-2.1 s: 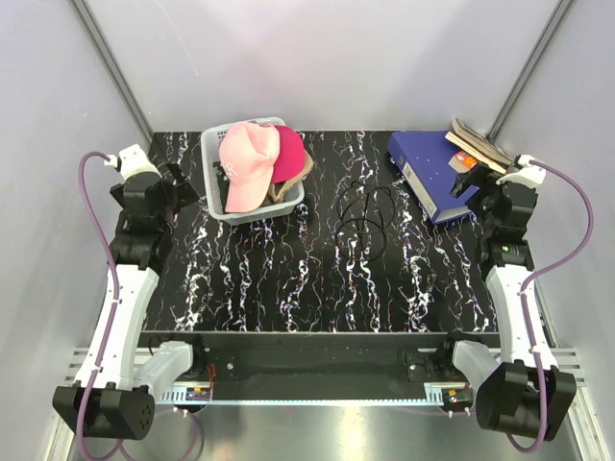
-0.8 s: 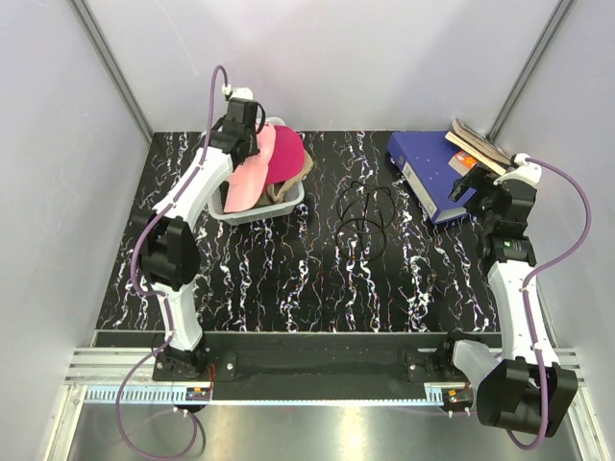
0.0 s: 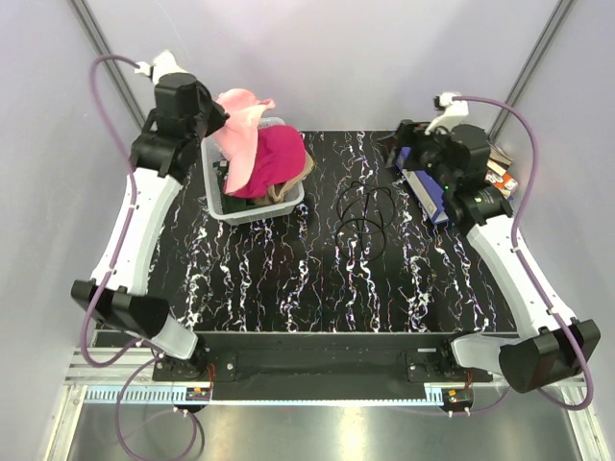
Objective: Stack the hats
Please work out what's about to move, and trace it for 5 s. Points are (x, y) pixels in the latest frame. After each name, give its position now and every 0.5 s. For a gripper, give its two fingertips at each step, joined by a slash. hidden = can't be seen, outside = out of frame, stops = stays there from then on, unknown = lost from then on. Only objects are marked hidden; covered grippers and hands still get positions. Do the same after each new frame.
light pink cap: (240, 136) (298, 138) (312, 124) (324, 126) (348, 134) (361, 163) (366, 186) (372, 197) (372, 199) (373, 209) (372, 221)
robot's left gripper: (222, 108)/(222, 108) (273, 110)/(273, 110) (286, 97)/(286, 97) (290, 101)/(290, 101) (274, 124)/(299, 101) (234, 125)/(272, 112) (223, 138)/(261, 127) (224, 139)/(262, 128) (230, 140)/(268, 131) (244, 142)/(280, 136) (256, 144)/(292, 140)
robot's right gripper: (378, 141)/(406, 140) (319, 166)/(345, 150) (301, 176)/(324, 160) (309, 169)/(309, 169) (346, 170)/(346, 170) (356, 193)/(356, 193) (369, 210)/(369, 210) (375, 223)/(375, 223) (375, 225)/(375, 225) (378, 237)/(377, 238) (377, 250)/(374, 267)

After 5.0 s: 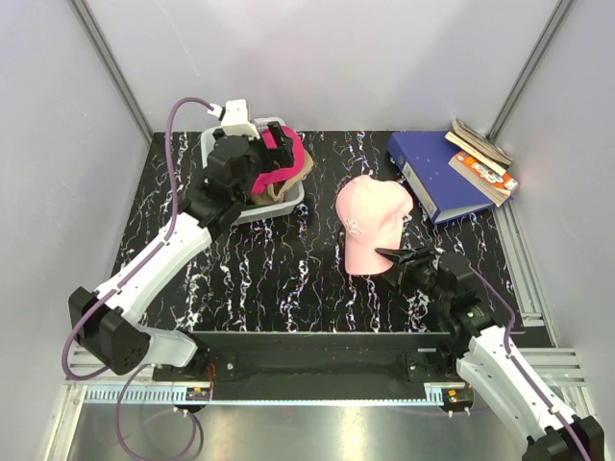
robot's left gripper: (255, 143)/(291, 139) (264, 149)/(298, 147) (276, 153)/(309, 155) (318, 196)/(343, 204) (329, 205)/(351, 212) (330, 205)/(351, 212) (328, 201)/(350, 208) (322, 197)/(346, 204) (318, 190)/(344, 196) (334, 196)/(353, 203) (351, 209)/(371, 219)
robot's right gripper: (377, 250)/(374, 266) (395, 239)/(392, 267) (430, 241)/(438, 270) (396, 213)/(419, 222) (386, 202)/(404, 208) (396, 207)/(397, 207) (399, 205)/(399, 205) (403, 209)/(403, 209) (402, 214)/(402, 214) (405, 206)/(405, 206) (405, 206)/(405, 206)

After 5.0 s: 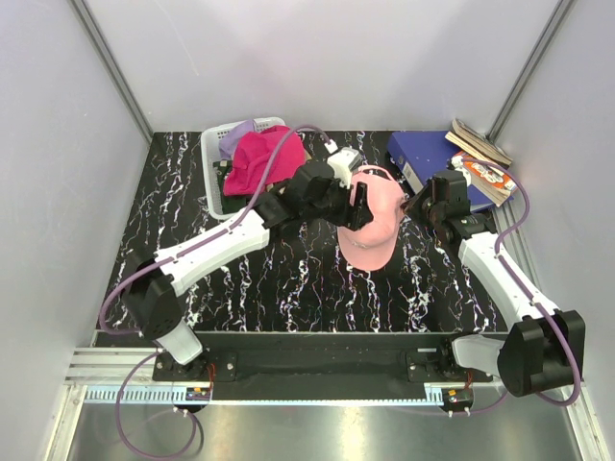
light pink cap: (370, 217) (369, 213) (368, 209) (367, 205) (366, 210) (366, 219) (366, 224) (367, 223) (368, 219) stops
robot's left gripper: (352, 208)/(372, 217) (357, 210)/(362, 212) (359, 202)/(361, 203) (356, 180)/(359, 181) (355, 191)/(358, 192) (351, 210)/(358, 212) (351, 214)/(358, 216) (354, 217)/(354, 217) (354, 205)/(354, 205) (354, 185)/(354, 185) (345, 185)/(365, 185)
robot's right gripper: (405, 206)/(405, 206) (403, 206)/(403, 206) (404, 199)/(404, 199) (404, 193)/(404, 193) (403, 195)/(403, 195) (402, 208)/(402, 208) (402, 212)/(402, 212) (403, 213)/(403, 213) (405, 208)/(405, 208) (407, 200)/(407, 200) (404, 201)/(404, 201)

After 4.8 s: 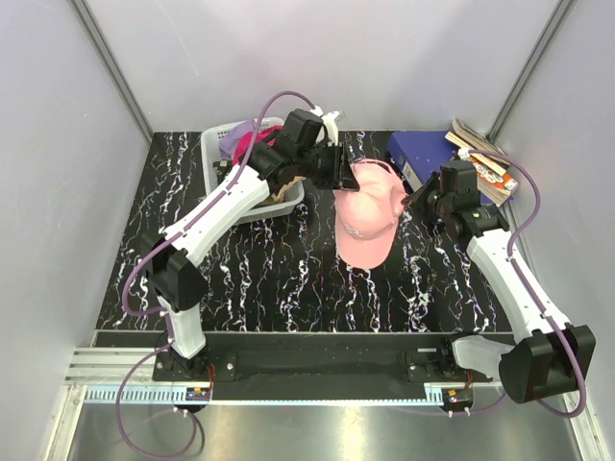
magenta cap: (269, 160) (269, 160) (269, 160) (269, 160) (269, 160) (267, 159) (264, 152) (281, 162) (303, 177) (312, 174) (313, 173)
robot's left gripper: (352, 187)/(358, 187) (310, 169)/(341, 169) (256, 169)/(289, 169) (244, 170)/(277, 170) (235, 175)/(265, 173) (257, 171)/(263, 171) (257, 153)/(257, 153) (274, 158)/(274, 158) (300, 171)/(300, 171) (306, 165)/(306, 165) (309, 167)/(310, 167)
robot's right gripper: (405, 201)/(405, 201) (402, 202)/(402, 202) (398, 208)/(398, 208) (391, 204)/(405, 215) (404, 200)/(423, 213) (410, 196)/(430, 208) (393, 137)/(410, 145) (336, 130)/(345, 140) (330, 141)/(339, 153) (329, 145)/(340, 157) (327, 146)/(327, 146)

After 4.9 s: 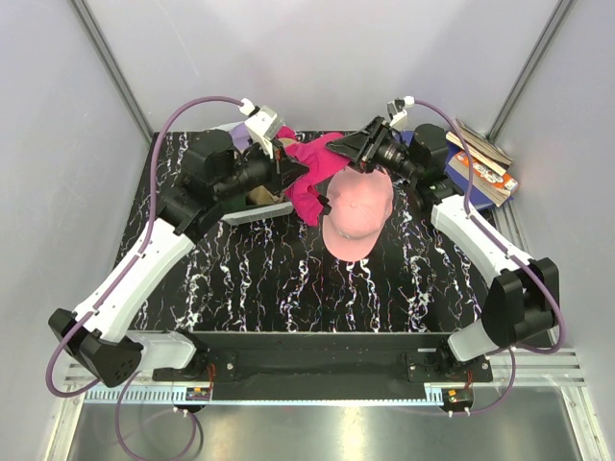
magenta cap: (313, 174) (313, 167) (326, 175) (353, 186) (365, 190) (368, 192) stops
robot's left gripper: (309, 167)/(309, 167) (262, 151)/(293, 162) (226, 155)/(258, 155) (229, 157)/(261, 156) (236, 158)/(266, 158) (256, 165)/(285, 166) (277, 163)/(306, 167) (280, 162)/(309, 165) (280, 162)/(309, 165) (260, 159)/(289, 159) (252, 180)/(280, 175)
robot's right gripper: (326, 146)/(328, 150) (333, 143)/(333, 143) (347, 152)/(347, 152) (387, 173)/(387, 173) (402, 184)/(402, 184) (405, 186)/(405, 186) (406, 195)/(406, 195) (404, 202)/(404, 202) (401, 203)/(412, 214) (424, 199)/(444, 216) (438, 193)/(459, 211)

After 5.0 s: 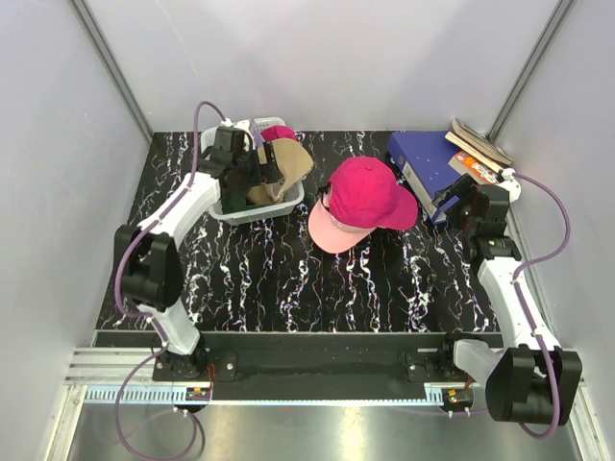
tan cap: (279, 173) (279, 173) (271, 164) (274, 157) (287, 148) (297, 137) (299, 129) (301, 122) (291, 122) (301, 128) (348, 132)
robot's left gripper: (252, 182)/(280, 176) (269, 182)/(270, 181) (255, 140)/(255, 140) (253, 98)/(253, 98) (272, 100)/(272, 100) (273, 83)/(273, 83) (280, 73)/(280, 73) (284, 78)/(284, 78) (270, 74)/(270, 74) (240, 96)/(268, 73) (218, 127)/(248, 108)
robot's right gripper: (438, 193)/(459, 211) (440, 183)/(461, 201) (395, 138)/(416, 144) (332, 164)/(349, 148) (307, 176)/(327, 156) (291, 188)/(313, 164) (275, 193)/(299, 168) (281, 175)/(307, 156) (304, 155)/(304, 155) (325, 158)/(325, 158) (363, 154)/(363, 154)

